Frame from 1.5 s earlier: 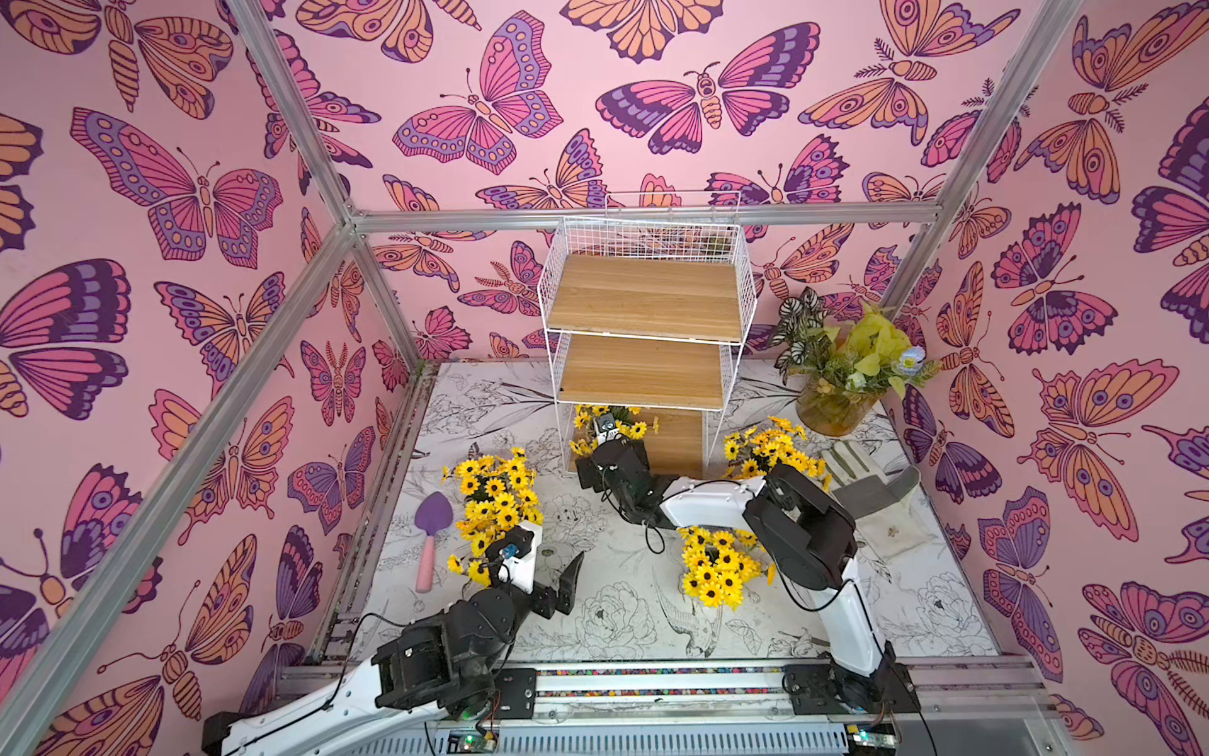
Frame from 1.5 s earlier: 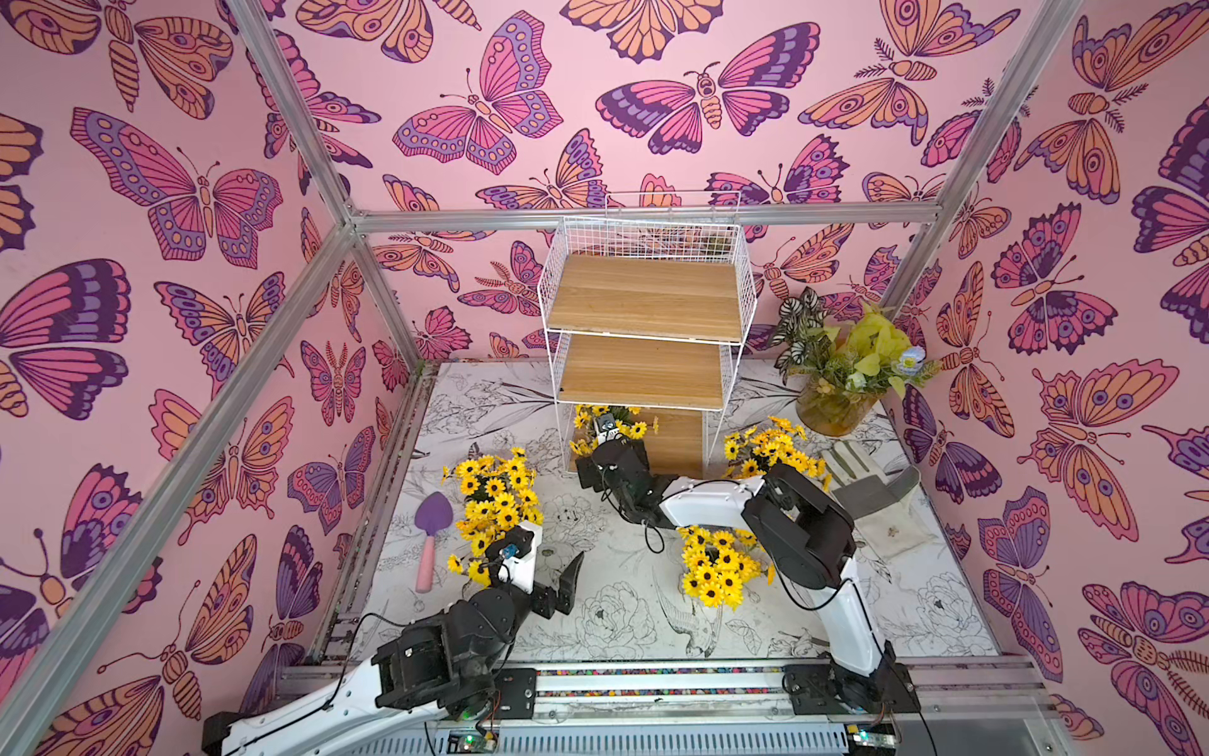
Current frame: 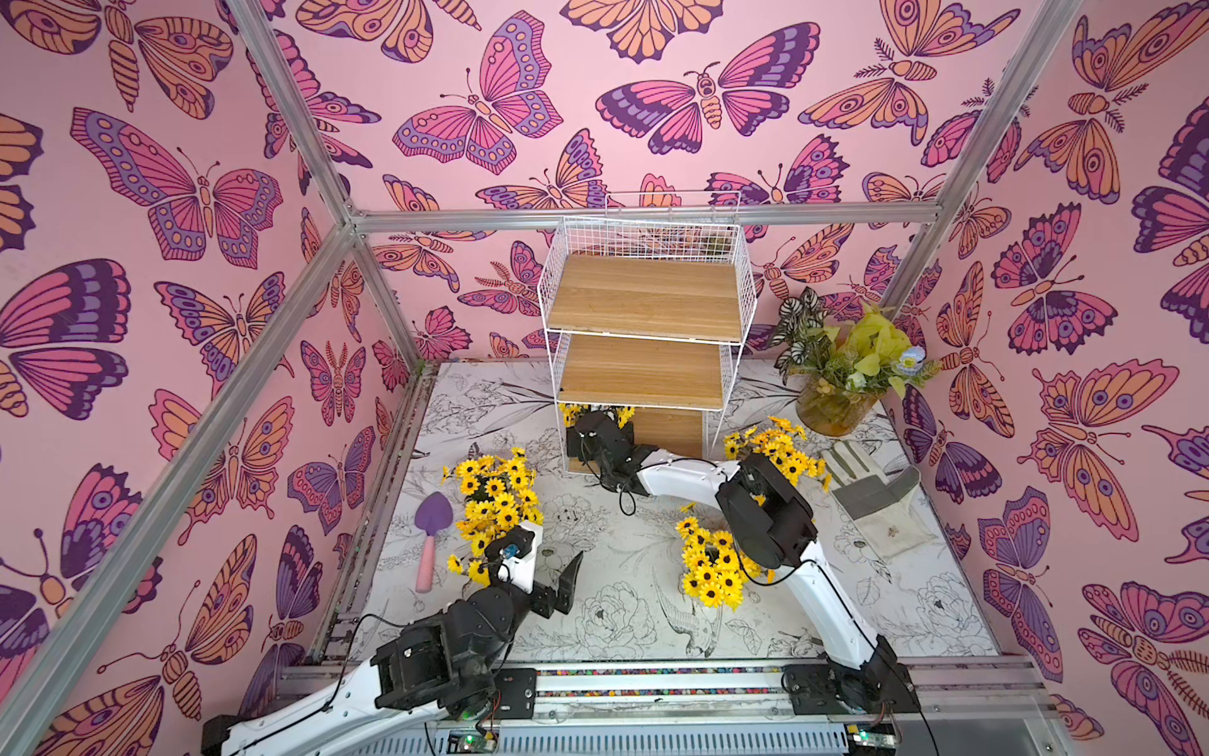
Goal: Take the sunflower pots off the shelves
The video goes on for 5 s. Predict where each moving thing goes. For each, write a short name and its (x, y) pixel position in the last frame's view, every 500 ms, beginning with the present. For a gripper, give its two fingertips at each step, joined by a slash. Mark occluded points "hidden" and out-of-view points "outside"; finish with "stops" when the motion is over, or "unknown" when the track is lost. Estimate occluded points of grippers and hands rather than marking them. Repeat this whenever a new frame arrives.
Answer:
sunflower pot: (597, 423) (597, 424) (597, 425) (599, 431) (597, 438) (589, 455) (578, 490) (572, 508) (567, 521) (566, 528) (568, 530)
robot's left gripper: (529, 529)/(580, 551) (529, 529)/(580, 551) (521, 526)/(574, 546) (513, 524)/(567, 540) (504, 517)/(559, 530) (490, 513)/(548, 522) (460, 509)/(521, 509) (426, 516)/(488, 504) (419, 517)/(482, 504) (418, 518)/(481, 504) (405, 519)/(470, 499)
robot's right gripper: (576, 428)/(616, 425) (576, 426)/(614, 423) (579, 439)/(615, 431) (581, 455)/(618, 443) (583, 463)/(620, 447) (579, 486)/(615, 466) (568, 523)/(603, 497) (563, 543)/(597, 515) (557, 544)/(574, 530) (546, 563)/(586, 530) (550, 576)/(591, 537)

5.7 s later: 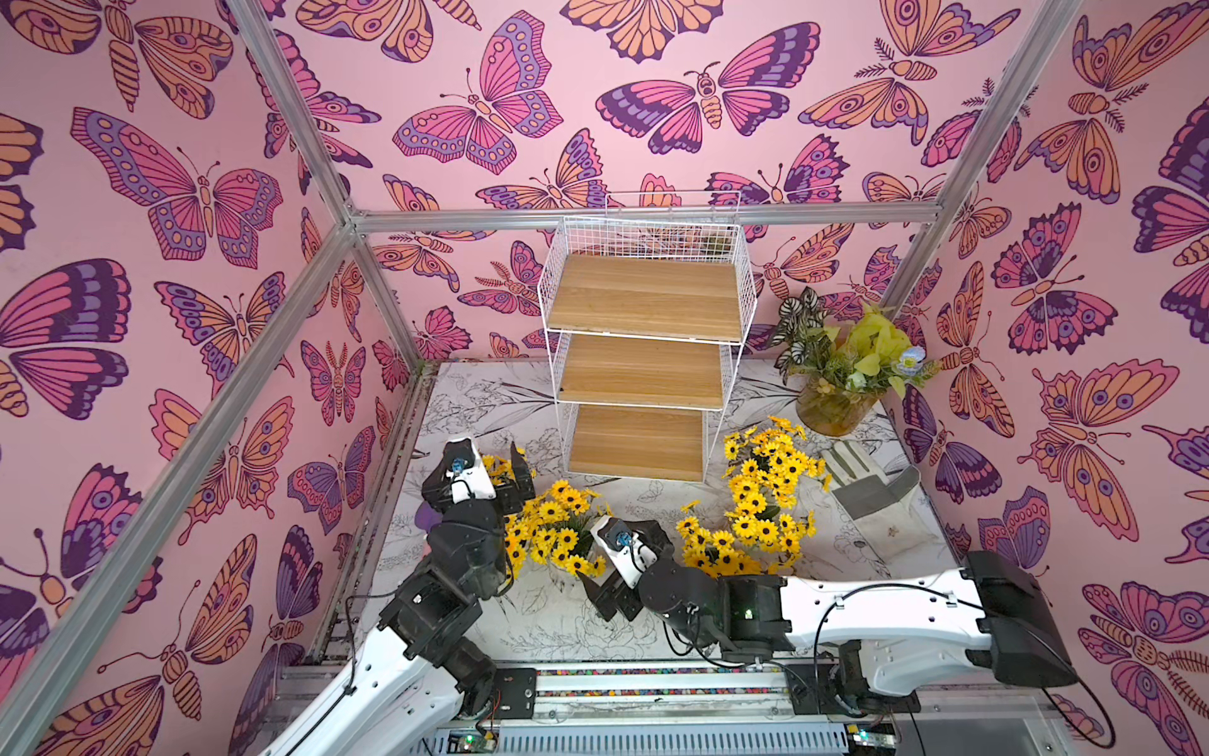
robot's left gripper: (450, 457)/(512, 444) (405, 454)/(454, 425) (360, 466)/(401, 431) (376, 486)/(417, 456) (414, 484)/(458, 462) (435, 474)/(479, 457) (451, 465)/(495, 453) (460, 464)/(505, 456) stops
robot's right gripper: (576, 569)/(618, 524) (589, 558)/(632, 513) (601, 540)/(646, 497) (624, 509)/(670, 475) (663, 477)/(709, 456) (687, 455)/(735, 441) (720, 443)/(768, 438) (739, 444)/(789, 440) (746, 447)/(797, 441) (742, 438)/(793, 430) (807, 415)/(862, 419)

